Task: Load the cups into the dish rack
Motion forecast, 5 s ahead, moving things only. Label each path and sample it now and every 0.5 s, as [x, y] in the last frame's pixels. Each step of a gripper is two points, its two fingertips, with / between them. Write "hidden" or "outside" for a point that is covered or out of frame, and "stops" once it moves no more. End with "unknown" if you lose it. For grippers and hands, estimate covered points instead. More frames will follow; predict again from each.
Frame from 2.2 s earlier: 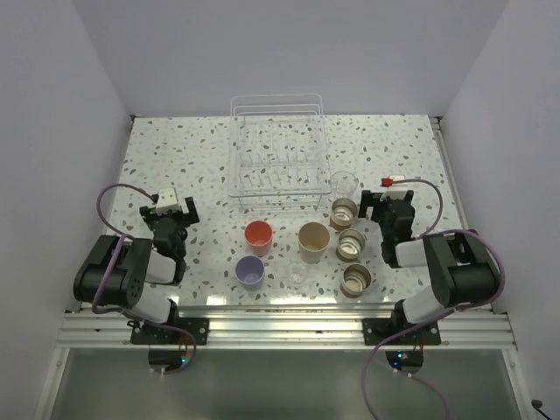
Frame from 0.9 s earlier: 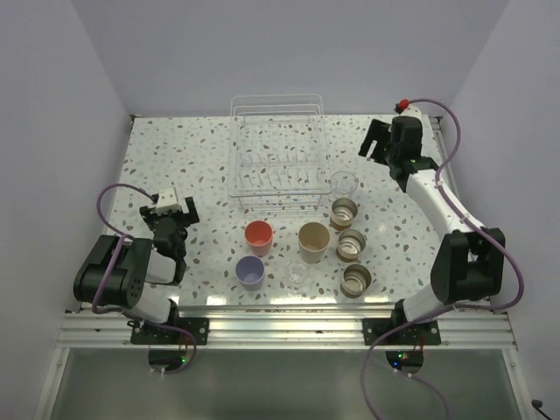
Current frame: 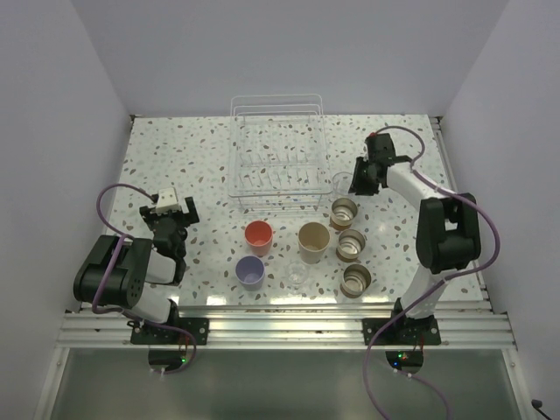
large clear plastic cup: [342, 186] [353, 166] [339, 131] [281, 105] [263, 108] [256, 123] [253, 127] [255, 124] [258, 128] [251, 157] [247, 174]
robot's left gripper: [157, 205]/[187, 199] [160, 179]/[190, 174] [175, 156]/[203, 150] [229, 122]/[234, 129] [247, 131]/[244, 139] [245, 126]/[241, 135] [244, 125]/[241, 134] [245, 126]/[243, 134] [241, 110]/[249, 116] [241, 157]/[260, 161] [239, 174]/[258, 180]
robot's right gripper: [350, 191]/[355, 193] [368, 166]/[370, 167] [354, 131]/[356, 132] [280, 110]/[280, 111] [269, 112]/[270, 113] [264, 126]/[264, 127] [260, 133]/[261, 133] [259, 131]/[260, 132] [270, 138]/[289, 151] [308, 178]/[334, 189] [311, 185]/[337, 197]

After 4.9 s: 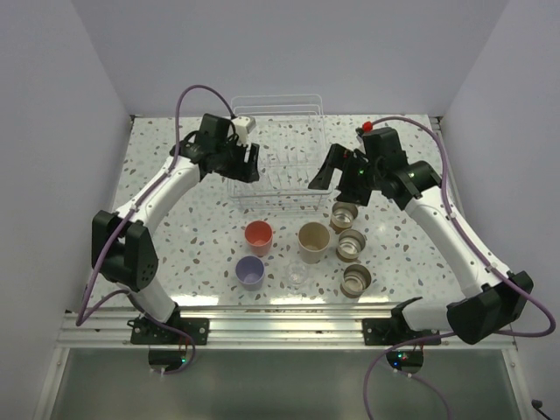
cream metal cup with brown band: [343, 216] [343, 216] [343, 216] [343, 216] [343, 216] [343, 216] [344, 216] [347, 218] [348, 206] [329, 159] [290, 139]
robot's left gripper: [239, 172]/[258, 178] [234, 178]/[254, 184] [237, 178]/[257, 184] [235, 177]/[259, 184] [230, 166]/[258, 173] [234, 157]/[262, 163] [232, 157]/[261, 162] [231, 157]/[260, 162] [236, 154]/[264, 159] [257, 138]/[270, 137] [264, 130]/[259, 132]
robot's right gripper: [310, 185]/[337, 197] [311, 186]/[338, 198] [310, 190]/[336, 203] [310, 192]/[337, 203] [313, 203]/[341, 211] [330, 207]/[355, 210] [329, 208]/[343, 209] [333, 216]/[337, 216] [340, 207]/[342, 207] [323, 147]/[324, 147] [291, 134]/[292, 134]

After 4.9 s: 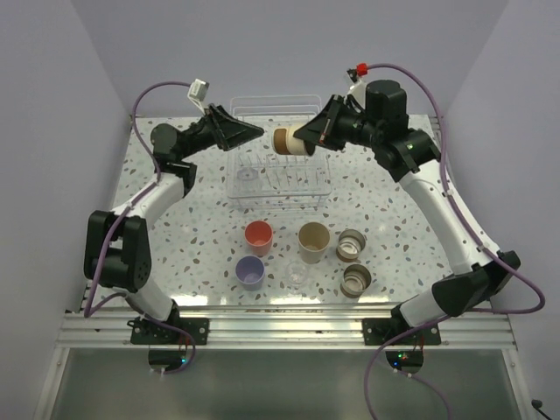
cream metal cup with brown band: [293, 141] [281, 133] [281, 139] [275, 138] [272, 138] [274, 133] [261, 107] [250, 122] [251, 120] [252, 127] [253, 137]
robot's left gripper: [263, 130]/[261, 131] [264, 136]/[263, 137] [266, 135]/[262, 138] [268, 137]/[268, 139] [268, 135]/[263, 135] [267, 128]/[269, 129] [244, 109]/[262, 106] [236, 120]/[255, 119] [238, 119]/[257, 118] [238, 123]/[257, 124] [240, 134]/[259, 136]
robot's right gripper: [296, 133]/[297, 133] [287, 125]/[287, 126] [282, 130]/[283, 130] [281, 128]/[281, 128] [279, 131]/[279, 131] [279, 135]/[296, 148] [328, 184]/[358, 185] [332, 199]/[364, 200] [320, 193]/[351, 193] [328, 194]/[359, 192] [335, 203]/[367, 200]

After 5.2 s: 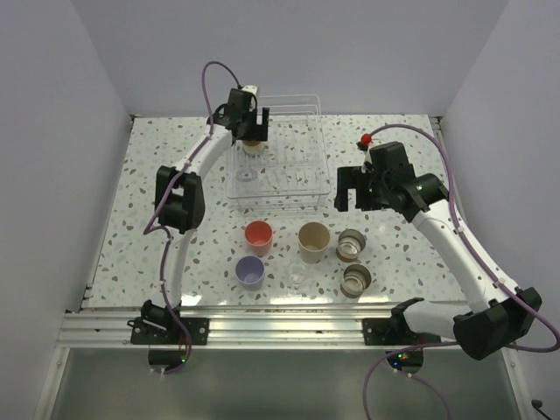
tall beige cup: [313, 241] [313, 241] [310, 242] [299, 236] [308, 177] [302, 119] [288, 106] [286, 103] [285, 101] [281, 103] [281, 105]
robot's left gripper: [239, 135]/[264, 137] [237, 129]/[264, 131] [231, 111]/[261, 114] [229, 118]/[260, 121] [234, 118]/[260, 117] [256, 113]/[252, 103] [265, 110]/[256, 99] [261, 109]/[252, 98] [259, 107]/[249, 97] [271, 105]/[261, 97] [271, 104]/[264, 99]
robot's right gripper: [336, 204]/[367, 201] [331, 206]/[361, 203] [314, 229]/[327, 227] [315, 236]/[315, 236] [330, 171]/[331, 171] [313, 124]/[314, 124] [307, 114]/[308, 114] [307, 113]/[308, 113] [308, 109]/[308, 110] [300, 113]/[300, 114] [299, 112]/[299, 113]

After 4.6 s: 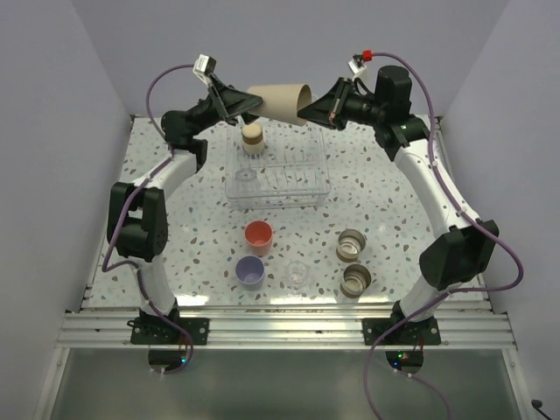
cream metal cup with brown band: [253, 139] [253, 139] [253, 139] [253, 139] [252, 139] [250, 138] [246, 136] [244, 131] hidden hidden [244, 124]
tall beige cup: [280, 104] [281, 105] [286, 68] [283, 101] [279, 127] [271, 135] [267, 137] [254, 141] [247, 141] stops
robot's left gripper: [272, 105]/[262, 98] [272, 105]/[264, 100] [267, 66]/[276, 66] [274, 117]/[291, 118] [262, 120]/[280, 123] [256, 128]/[275, 131] [253, 131]/[272, 135] [243, 134]/[263, 139] [230, 134]/[254, 139] [228, 133]/[255, 138] [217, 100]/[249, 103]
robot's right gripper: [300, 114]/[300, 114] [298, 110]/[304, 117] [333, 137]/[358, 146] [338, 172]/[364, 179] [338, 176]/[364, 183] [337, 177]/[363, 184] [337, 178]/[362, 185] [337, 178]/[362, 185] [336, 180]/[362, 187] [337, 184]/[363, 190] [326, 238]/[345, 237]

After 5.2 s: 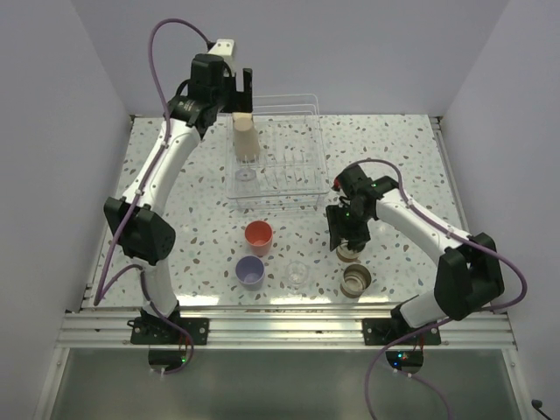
cream metal cup with brown band: [350, 245] [350, 246] [339, 183] [314, 136] [306, 121] [303, 113] [307, 99] [296, 103] [283, 122] [280, 134] [280, 136]
robot's left gripper: [218, 97]/[250, 99] [224, 102]/[255, 104] [245, 92]/[267, 91] [271, 103]/[271, 102] [292, 112]/[289, 114] [294, 109]/[289, 111] [305, 106]/[300, 108] [283, 87]/[295, 87] [271, 127]/[289, 130] [268, 131]/[287, 135] [268, 133]/[287, 138]
robot's right gripper: [331, 249]/[348, 248] [336, 246]/[338, 246] [333, 181]/[335, 181] [319, 131]/[319, 132] [314, 115]/[314, 116] [313, 109]/[313, 109] [314, 109]/[314, 109] [336, 151]/[361, 160] [339, 177]/[366, 184] [337, 181]/[363, 188] [337, 185]/[363, 191]

